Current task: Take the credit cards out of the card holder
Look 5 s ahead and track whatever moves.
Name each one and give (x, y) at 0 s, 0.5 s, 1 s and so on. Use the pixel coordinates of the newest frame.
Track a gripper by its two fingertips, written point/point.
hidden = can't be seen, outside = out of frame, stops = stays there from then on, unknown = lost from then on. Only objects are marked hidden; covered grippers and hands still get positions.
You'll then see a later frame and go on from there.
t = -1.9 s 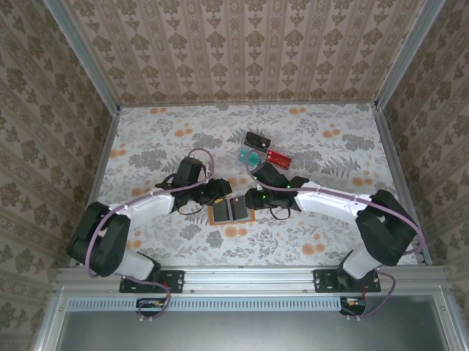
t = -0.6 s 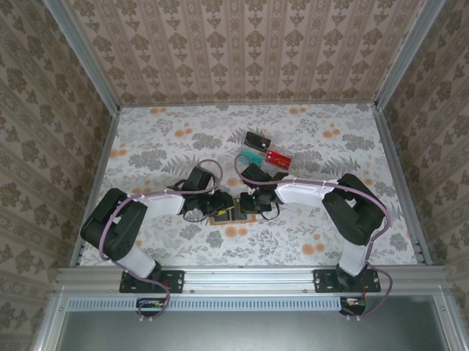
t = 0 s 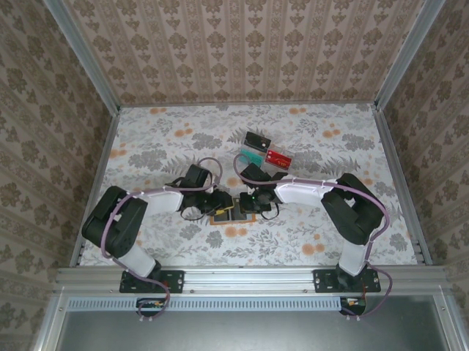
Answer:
black credit card: (240, 208) (240, 208) (233, 207) (226, 206) (217, 179) (221, 161) (223, 155) (230, 153) (253, 137) (257, 132) (256, 138)
robot's left gripper: (227, 209)/(232, 206) (231, 208)/(234, 207) (232, 207)/(232, 207) (224, 204)/(224, 204) (209, 177)/(209, 177) (214, 160)/(214, 160) (217, 155)/(217, 155) (212, 165)/(217, 158) (179, 187)/(196, 172) (174, 192)/(192, 177) (175, 192)/(193, 177)
robot's right gripper: (243, 211)/(246, 211) (244, 211)/(246, 211) (244, 211)/(246, 211) (243, 211)/(246, 211) (235, 195)/(243, 197) (233, 160)/(238, 168) (230, 155)/(231, 158) (232, 157)/(233, 158) (260, 140)/(260, 140) (262, 132)/(262, 132) (259, 136)/(259, 136)

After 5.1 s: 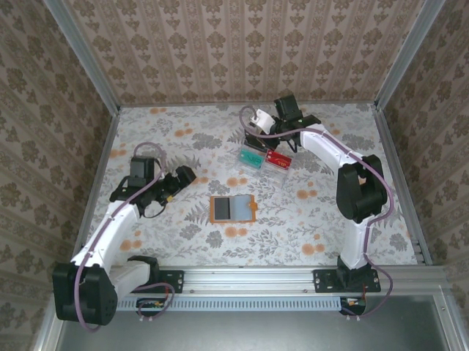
robot's left gripper: (176, 192)/(193, 177) (176, 193)/(193, 179) (178, 196)/(194, 182) (192, 204)/(209, 192) (202, 211)/(219, 202) (210, 209)/(218, 205) (213, 210)/(217, 208) stops
robot's right gripper: (260, 137)/(260, 137) (261, 140)/(262, 138) (259, 138)/(265, 131) (254, 150)/(269, 142) (240, 191)/(253, 193) (228, 207)/(234, 209) (227, 209)/(232, 210) (227, 209)/(232, 211) (228, 210)/(230, 210) stops

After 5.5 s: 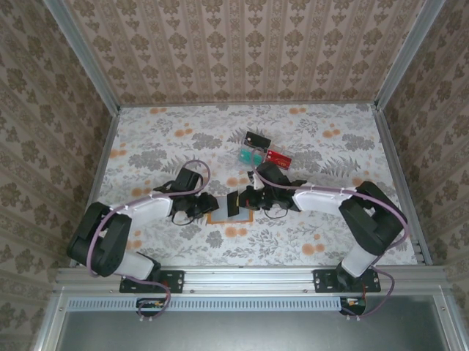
black credit card: (233, 204) (238, 183) (235, 170) (241, 155) (247, 141) (255, 131) (261, 135) (260, 138) stops
robot's left gripper: (211, 211)/(216, 208) (223, 189)/(233, 183) (232, 173)/(234, 171) (234, 166)/(234, 166) (209, 175)/(222, 166) (190, 188)/(209, 177) (189, 190)/(209, 180) (191, 191)/(210, 181) (192, 191)/(211, 181) (190, 194)/(209, 184) (181, 200)/(202, 189)
robot's right gripper: (238, 204)/(239, 204) (244, 185)/(245, 185) (242, 171)/(243, 172) (241, 164)/(241, 166) (245, 149)/(245, 149) (260, 132)/(260, 132) (265, 134)/(265, 134) (264, 138)/(265, 137) (263, 138)/(265, 135) (263, 135)/(273, 130) (231, 198)/(244, 195)

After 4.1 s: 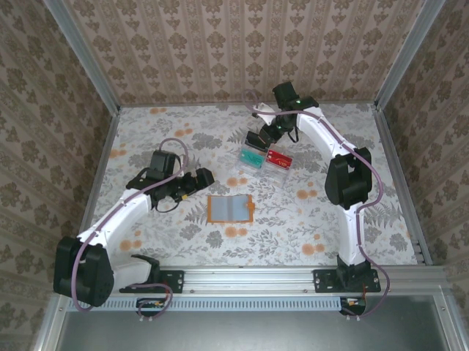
robot's left gripper: (192, 191)/(211, 181) (189, 196)/(208, 186) (179, 200)/(200, 189) (175, 204)/(195, 191) (193, 206)/(204, 200) (208, 204)/(213, 200) (211, 205)/(217, 202) (209, 208)/(217, 204) (217, 205)/(220, 204) (209, 197)/(215, 193) (167, 179)/(186, 169)
robot's right gripper: (262, 138)/(265, 135) (261, 142)/(272, 139) (227, 204)/(239, 201) (224, 209)/(236, 207) (228, 209)/(237, 206) (230, 208)/(237, 207) (230, 208)/(237, 207) (230, 208)/(237, 207) (230, 208)/(237, 207) (227, 199)/(237, 197) (259, 151)/(279, 150)

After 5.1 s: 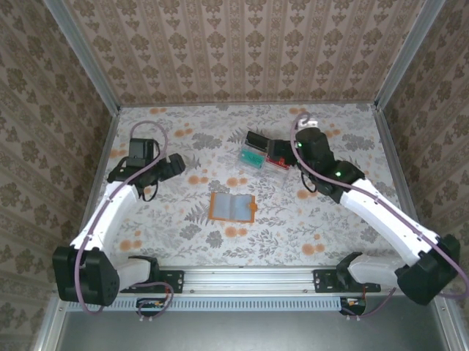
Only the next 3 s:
robot's left gripper: (155, 174)/(178, 165) (123, 177)/(150, 170) (121, 180)/(148, 174) (130, 171)/(157, 170) (136, 169)/(162, 169) (142, 167)/(168, 167) (138, 167)/(164, 165)
robot's right gripper: (274, 143)/(302, 143) (332, 146)/(361, 154) (336, 163)/(363, 171) (318, 161)/(344, 163) stops

